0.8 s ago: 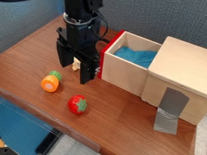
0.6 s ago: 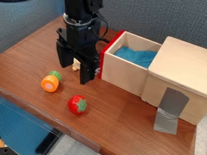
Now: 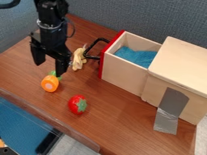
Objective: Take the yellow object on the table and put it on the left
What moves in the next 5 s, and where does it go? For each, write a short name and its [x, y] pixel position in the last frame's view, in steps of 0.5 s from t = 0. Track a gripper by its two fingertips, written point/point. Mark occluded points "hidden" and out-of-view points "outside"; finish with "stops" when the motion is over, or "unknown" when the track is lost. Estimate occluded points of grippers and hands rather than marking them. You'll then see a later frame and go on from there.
orange toy carrot with green top: [51, 81] [51, 81] [50, 80] [49, 79] [49, 78] [48, 76] [34, 71] [15, 64] stops
black robot gripper: [39, 64]/[59, 76] [31, 71]/[53, 79] [33, 79]/[56, 85] [35, 81]/[57, 86] [38, 79]/[57, 85] [41, 77]/[57, 83] [28, 71]/[42, 77] [10, 64]/[24, 70] [6, 63]/[23, 69] [4, 47]/[21, 54] [4, 41]/[21, 48]

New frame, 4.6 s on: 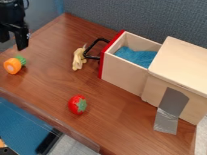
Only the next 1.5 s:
black robot gripper: [3, 41]/[20, 49] [5, 40]/[21, 48] [6, 39]/[23, 47] [7, 38]/[24, 46]

